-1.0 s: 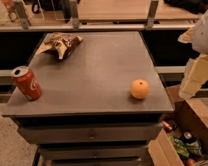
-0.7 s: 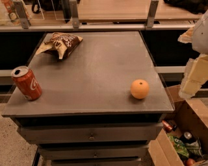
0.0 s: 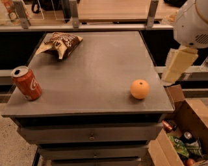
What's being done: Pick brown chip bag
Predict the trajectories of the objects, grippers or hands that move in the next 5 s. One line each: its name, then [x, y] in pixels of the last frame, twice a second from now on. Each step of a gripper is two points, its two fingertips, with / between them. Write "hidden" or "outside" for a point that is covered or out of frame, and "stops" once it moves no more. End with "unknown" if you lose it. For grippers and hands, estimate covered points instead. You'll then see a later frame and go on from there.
robot gripper: [166, 84]/[162, 21] [146, 66]/[143, 3] [132, 58]/[133, 0] [127, 56]/[128, 0] [113, 51]/[112, 0] [89, 48]/[81, 0] [69, 48]/[55, 0] [68, 45]/[52, 0] [69, 44]/[50, 0] [72, 43]/[50, 0] [73, 45]/[49, 0]

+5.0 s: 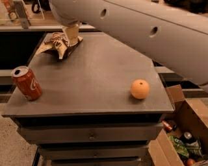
brown chip bag: [60, 45] [60, 45] [60, 45] [60, 45] [60, 45] [60, 45] [60, 45] [59, 45] [56, 44] [55, 43] [54, 39]
robot gripper: [73, 45]/[49, 0] [69, 50]/[43, 2] [65, 55]/[39, 9] [65, 58]/[40, 14] [67, 60]/[43, 17] [68, 60]/[44, 19] [70, 60]/[46, 22] [63, 56]/[46, 27] [59, 50]/[50, 36] [56, 43]/[51, 36] [53, 34]/[49, 28]

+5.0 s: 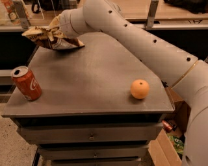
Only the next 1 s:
brown chip bag: [54, 39] [50, 27] [50, 14]
robot gripper: [53, 34]/[49, 28] [50, 16]/[46, 11] [47, 0]/[44, 0]

